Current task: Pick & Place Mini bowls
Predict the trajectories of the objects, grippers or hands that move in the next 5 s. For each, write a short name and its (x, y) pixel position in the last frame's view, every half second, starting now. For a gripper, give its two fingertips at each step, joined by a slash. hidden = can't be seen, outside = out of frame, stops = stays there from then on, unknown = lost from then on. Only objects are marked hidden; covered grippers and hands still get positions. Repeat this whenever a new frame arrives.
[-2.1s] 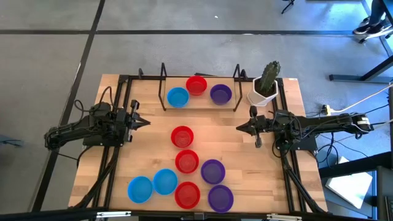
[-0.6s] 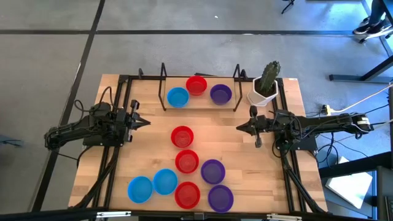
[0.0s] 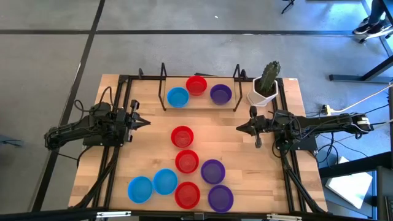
robot's right gripper: (237, 128)/(237, 128) (237, 128)/(237, 128) (235, 129)/(235, 128) (235, 129)/(235, 128) (235, 129)/(235, 128) (235, 128)/(235, 128) (230, 133)/(230, 133) (211, 136)/(211, 135) (189, 143)/(189, 142) (184, 137)/(184, 133) (188, 128)/(189, 124)

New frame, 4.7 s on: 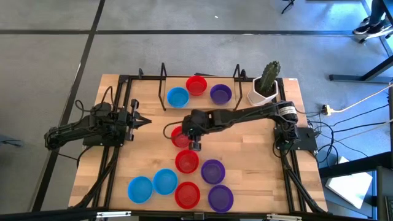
red mini bowl: (182, 137) (182, 137) (182, 137) (182, 137) (183, 138) (183, 140) (183, 142) (195, 145) (224, 149) (219, 132) (203, 102)
robot's right gripper: (186, 134)/(186, 130) (187, 126)/(189, 121) (187, 130)/(191, 123) (188, 134)/(192, 128) (190, 130)/(190, 129) (184, 128)/(184, 128) (181, 129)/(181, 129) (193, 127)/(193, 127) (221, 135)/(221, 135) (224, 131)/(224, 130) (209, 87)/(209, 87)

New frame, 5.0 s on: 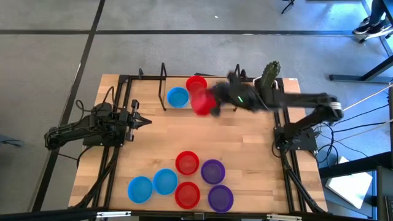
red mini bowl: (203, 102) (193, 79) (195, 81) (195, 83) stops
robot's right gripper: (209, 87)/(209, 87) (199, 69)/(199, 69) (201, 73)/(201, 73) (200, 76)/(200, 76) (201, 75)/(203, 73) (192, 68)/(194, 64) (172, 80)/(172, 80) (206, 111)/(206, 111) (232, 130)/(232, 129) (234, 142)/(234, 142) (230, 136)/(230, 136)

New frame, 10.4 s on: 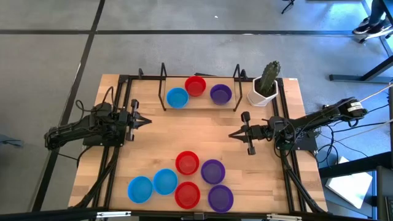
robot's right gripper: (229, 136)/(229, 135) (229, 136)/(229, 135) (228, 139)/(228, 138) (226, 139)/(226, 139) (226, 140)/(226, 139) (226, 140)/(226, 139) (226, 139)/(226, 138) (224, 151)/(224, 151) (207, 162)/(206, 161) (206, 165)/(205, 162) (207, 166)/(206, 162)

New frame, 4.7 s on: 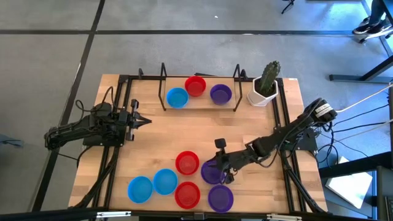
purple mini bowl: (213, 171) (213, 171) (213, 171) (213, 171) (213, 171) (213, 171) (212, 168) (212, 164) (211, 160) (222, 149) (219, 135)
robot's right gripper: (207, 166)/(206, 162) (207, 166)/(206, 162) (208, 166)/(207, 162) (209, 166)/(208, 162) (211, 164)/(210, 160) (214, 166)/(212, 155) (213, 167)/(211, 155) (212, 162)/(212, 158) (208, 151)/(208, 151) (217, 136)/(217, 136) (221, 126)/(221, 125)

